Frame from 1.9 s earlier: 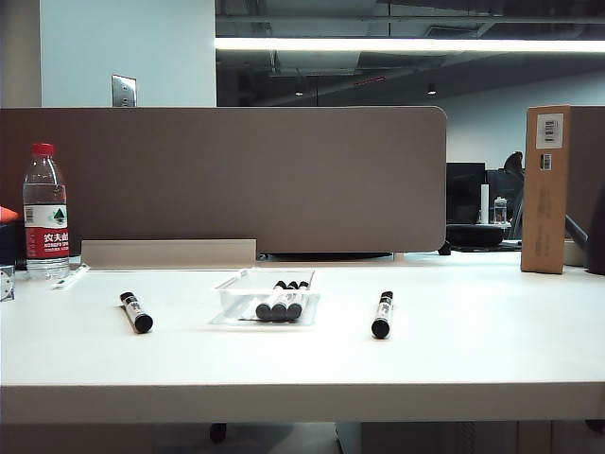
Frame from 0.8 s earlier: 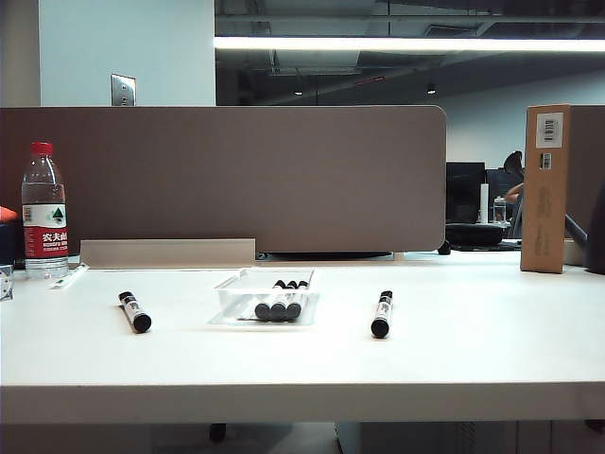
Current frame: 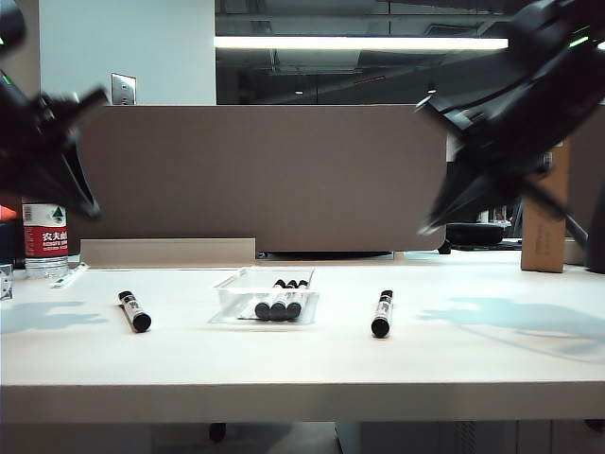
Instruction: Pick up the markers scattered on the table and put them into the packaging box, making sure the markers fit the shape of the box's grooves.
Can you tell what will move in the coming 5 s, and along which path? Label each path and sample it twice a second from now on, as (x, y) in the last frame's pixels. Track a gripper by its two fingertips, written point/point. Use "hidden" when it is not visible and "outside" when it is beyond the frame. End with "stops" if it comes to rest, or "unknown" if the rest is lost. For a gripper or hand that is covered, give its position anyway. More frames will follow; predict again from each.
white marker with black cap: (136, 313) (136, 313) (136, 313) (146, 312) (135, 312) (118, 313) (109, 314) (104, 314) (147, 284) (201, 235) (237, 242)
white marker with black cap: (383, 315) (383, 315) (383, 315) (383, 315) (383, 315) (383, 315) (393, 314) (402, 314) (387, 313) (340, 258) (301, 225)
robot's left gripper: (92, 216)/(96, 213) (93, 277)/(133, 259) (101, 317)/(142, 301) (122, 318)/(154, 306) (121, 320)/(143, 313) (112, 322)/(121, 320) (104, 324)/(120, 322) (100, 327)/(109, 327) (143, 313)/(151, 310) (200, 236)/(207, 230) (249, 250)/(255, 244)
robot's right gripper: (431, 224)/(432, 225) (386, 263)/(420, 280) (381, 267)/(415, 281) (380, 296)/(415, 308) (372, 303)/(407, 314) (375, 309)/(398, 315) (373, 316)/(398, 321) (391, 322)/(397, 323) (375, 314)/(381, 316) (340, 258)/(345, 262) (289, 213)/(292, 217)

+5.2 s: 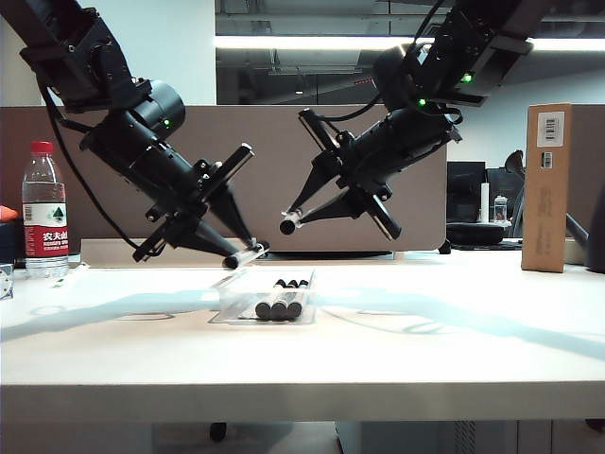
white marker with black cap: (245, 255) (252, 297) (250, 299) (243, 300) stops
white marker with black cap: (291, 221) (282, 256) (260, 281) (258, 300) stops
robot's left gripper: (245, 262)/(254, 253) (228, 266)/(249, 245) (178, 274)/(200, 254) (178, 243)/(182, 240) (112, 126)/(115, 125) outside outside outside outside outside outside
robot's right gripper: (288, 215)/(292, 219) (281, 250)/(285, 255) (259, 251)/(271, 267) (254, 240)/(255, 241) (358, 187)/(359, 187) outside outside stops

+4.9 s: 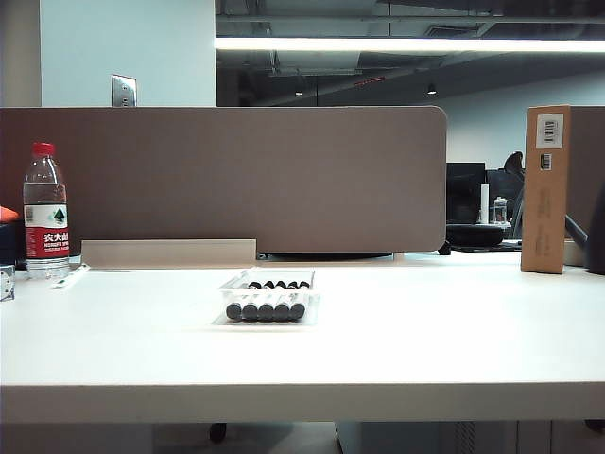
robot's right gripper: outside outside outside outside outside outside outside outside (584, 33)/(586, 33) outside outside

